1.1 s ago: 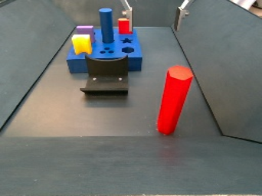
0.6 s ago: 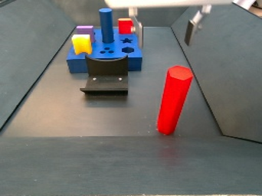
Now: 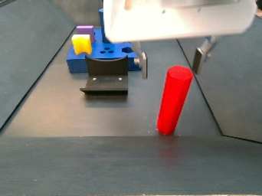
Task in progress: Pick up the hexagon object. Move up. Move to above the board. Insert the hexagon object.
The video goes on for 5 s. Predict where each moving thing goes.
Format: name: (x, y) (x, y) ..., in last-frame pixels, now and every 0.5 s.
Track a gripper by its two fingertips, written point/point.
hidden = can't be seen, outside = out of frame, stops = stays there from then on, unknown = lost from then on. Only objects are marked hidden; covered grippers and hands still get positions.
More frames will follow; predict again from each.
red hexagonal peg: (174, 99) (174, 99) (174, 100) (175, 100) (176, 100) (175, 98) (181, 80) (191, 56) (203, 31) (201, 10) (182, 0)
gripper: (147, 74)/(192, 71) (152, 94)/(199, 91) (152, 94)/(196, 92) (165, 94)/(185, 93) (167, 95)/(187, 94) (165, 92)/(187, 91) (169, 74)/(192, 73) (179, 51)/(204, 50) (190, 18)/(219, 17) outside outside

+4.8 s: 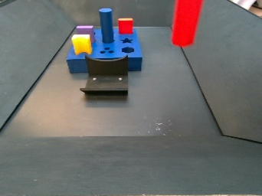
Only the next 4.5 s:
red hexagonal peg: (190, 0) (171, 0) (158, 0) (150, 0) (143, 0) (138, 0) (134, 14) (130, 22) (127, 25) (126, 28)
gripper: outside outside outside outside outside outside (126, 5)/(139, 4) (123, 13)/(136, 12) (119, 16)/(132, 15) (119, 21)/(132, 20)

